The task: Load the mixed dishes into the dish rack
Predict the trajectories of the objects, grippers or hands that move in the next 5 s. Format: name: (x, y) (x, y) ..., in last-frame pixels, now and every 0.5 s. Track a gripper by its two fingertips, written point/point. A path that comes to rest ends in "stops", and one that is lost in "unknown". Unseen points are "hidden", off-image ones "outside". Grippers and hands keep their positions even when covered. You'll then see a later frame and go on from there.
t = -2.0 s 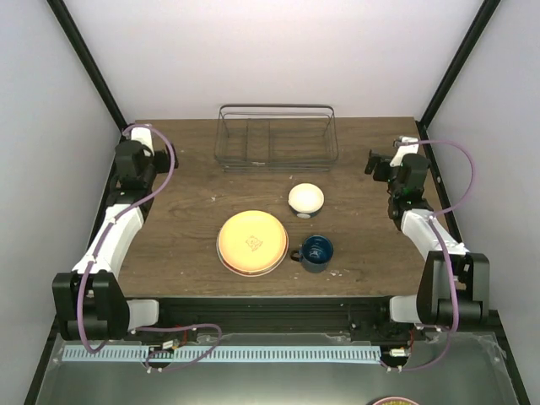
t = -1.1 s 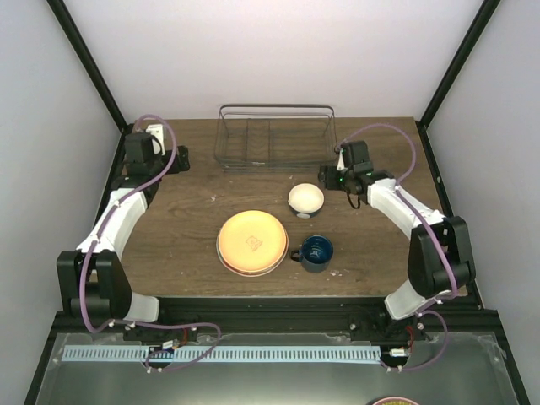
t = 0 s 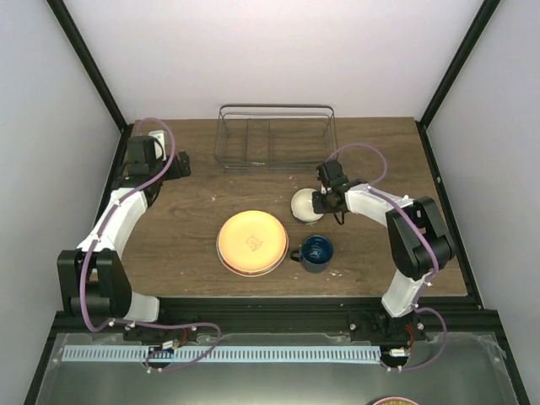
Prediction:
teal and white bowl: (308, 206) (354, 205) (371, 204) stops
wire dish rack: (277, 139) (277, 139) (277, 139) (277, 139) (277, 139) (277, 139) (274, 141) (265, 145) (251, 151) (234, 157) (214, 162)
robot's left gripper: (159, 162)/(189, 158) (160, 152)/(189, 147) (172, 141)/(200, 137) (195, 135)/(222, 134) (202, 148)/(227, 148) (199, 148)/(225, 148) (192, 152)/(218, 153) (178, 161)/(205, 161) (157, 174)/(186, 172) (139, 181)/(169, 177) (120, 188)/(149, 181)
robot's right gripper: (321, 204)/(323, 204) (372, 203)/(375, 203) (384, 208)/(389, 210) (374, 197)/(400, 208) (383, 139)/(412, 154) (340, 140)/(366, 149) (331, 135)/(358, 142) (333, 135)/(360, 141) (333, 137)/(361, 142) (333, 138)/(361, 143) (329, 140)/(357, 145)

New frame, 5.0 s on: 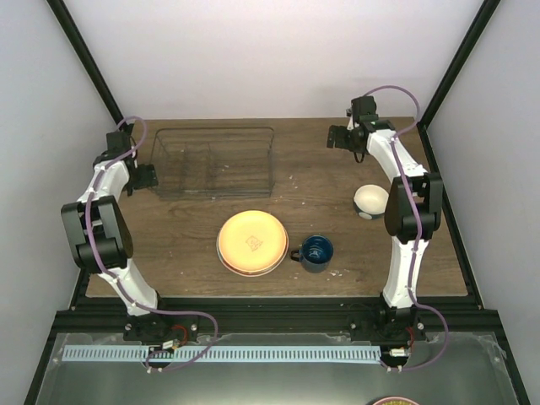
wire dish rack: (213, 163) (213, 163) (213, 163) (213, 163) (215, 166) (217, 171) stops
robot's left gripper: (121, 187)/(150, 180) (131, 168)/(159, 160) (133, 171)/(160, 164) (135, 178)/(162, 170) (138, 195)/(165, 186) (133, 202)/(162, 193) (133, 206)/(162, 197) (120, 175)/(150, 164) (147, 149)/(177, 142) (167, 151)/(196, 147) (170, 149)/(199, 145)
robot's right gripper: (329, 141)/(356, 145) (298, 135)/(325, 138) (273, 149)/(299, 150) (265, 174)/(291, 173) (267, 189)/(293, 186) (270, 196)/(296, 191) (272, 199)/(299, 194) (282, 181)/(312, 175) (328, 170)/(359, 172) (318, 220)/(341, 220) (331, 240)/(354, 242)

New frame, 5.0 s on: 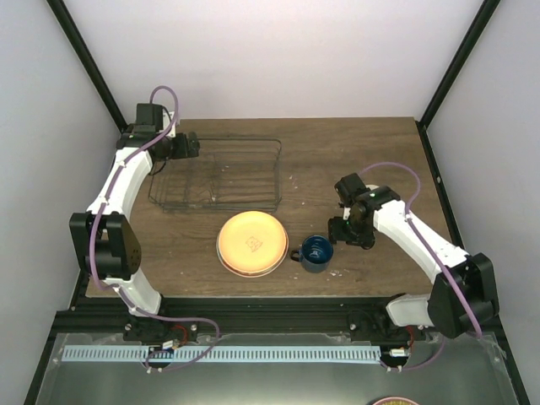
dark blue mug: (315, 254) (314, 250) (315, 232) (316, 182) (294, 160) (265, 146) (253, 146) (249, 143) (246, 145) (247, 144) (248, 140)
robot's left gripper: (170, 149)/(199, 145) (170, 149)/(199, 146) (175, 153)/(203, 149) (203, 161)/(222, 147) (218, 158)/(226, 135) (227, 161)/(231, 136) (229, 160)/(231, 140) (232, 160)/(234, 142) (232, 150)/(233, 148) (234, 150)/(234, 147) (232, 142)/(232, 139)
robot's right gripper: (331, 241)/(354, 243) (323, 245)/(343, 247) (327, 241)/(329, 242) (331, 171)/(334, 171) (309, 151)/(311, 151) (275, 141)/(277, 140) (266, 131)/(268, 129) (259, 137)/(261, 136) (259, 136)/(260, 135) (257, 136)/(263, 133) (261, 144)/(277, 135)

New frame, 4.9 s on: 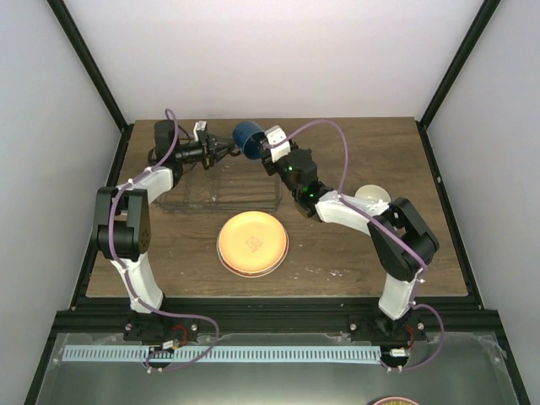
dark blue mug: (249, 140) (240, 142) (245, 171) (248, 170) (257, 164) (255, 163) (252, 159) stops
robot's left gripper: (234, 144)/(234, 142) (224, 143)/(225, 142) (234, 169)/(236, 170) (238, 169)/(240, 170) (247, 163)/(250, 164) (245, 162)/(248, 163) (241, 157)/(244, 158) (238, 160)/(250, 163) (229, 159)/(248, 166) (217, 149)/(242, 157) (239, 122)/(262, 131)
robot's right gripper: (260, 141)/(274, 133) (272, 155)/(301, 141) (282, 150)/(314, 138) (283, 152)/(314, 138) (284, 154)/(314, 139) (282, 158)/(312, 142) (281, 157)/(309, 141) (278, 157)/(306, 140) (277, 155)/(306, 140) (306, 118)/(338, 118) (373, 160)/(399, 170)

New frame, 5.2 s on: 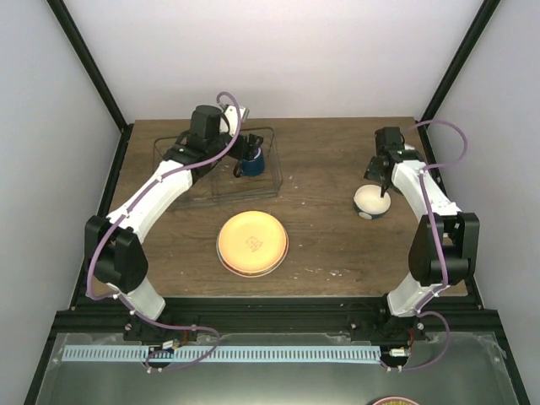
teal and white bowl: (371, 202) (371, 202) (361, 196) (338, 177) (295, 147) (274, 155) (267, 155) (267, 160) (265, 159) (262, 160) (250, 156)
robot's left gripper: (240, 131)/(262, 139) (239, 144)/(261, 152) (241, 146)/(262, 153) (245, 154)/(265, 161) (242, 152)/(264, 158) (241, 151)/(263, 157) (245, 154)/(258, 158) (248, 154)/(253, 155) (248, 155)/(249, 155) (248, 158)/(249, 158) (235, 157)/(236, 157)
robot's right gripper: (378, 174)/(403, 186) (375, 211)/(392, 220) (380, 209)/(381, 210) (349, 169)/(351, 170) (309, 142)/(311, 142) (290, 144)/(291, 143) (280, 147)/(282, 147) (282, 155)/(283, 154) (280, 150)/(281, 150) (264, 147)/(278, 142) (255, 152)/(285, 141)

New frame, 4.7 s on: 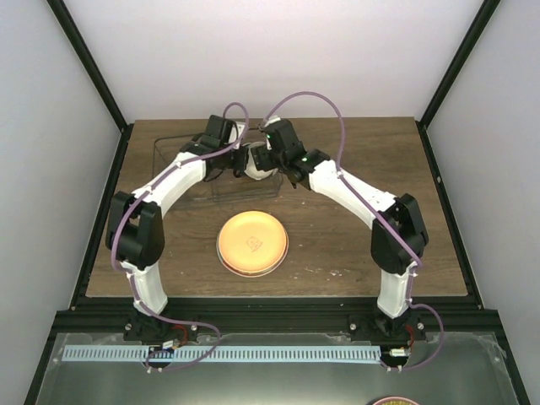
teal and white bowl: (260, 160) (242, 152) (238, 149) (238, 154) (242, 160) (244, 159) (243, 155) (243, 154) (244, 163) (246, 163) (250, 153)
robot's left gripper: (245, 157)/(246, 157) (229, 156)/(229, 155) (229, 154)/(229, 154) (229, 160)/(229, 159) (234, 164)/(234, 164) (234, 161)/(235, 161) (234, 157)/(234, 157) (235, 157)/(235, 157) (236, 168)/(240, 166) (228, 172)/(240, 167) (203, 155)/(219, 152)
robot's right gripper: (255, 152)/(280, 143) (255, 153)/(285, 141) (261, 154)/(288, 144) (249, 161)/(269, 149) (243, 165)/(261, 157) (245, 164)/(258, 160) (244, 161)/(257, 157) (244, 159)/(257, 156) (244, 168)/(258, 164) (245, 167)/(260, 163) (244, 156)/(263, 150)

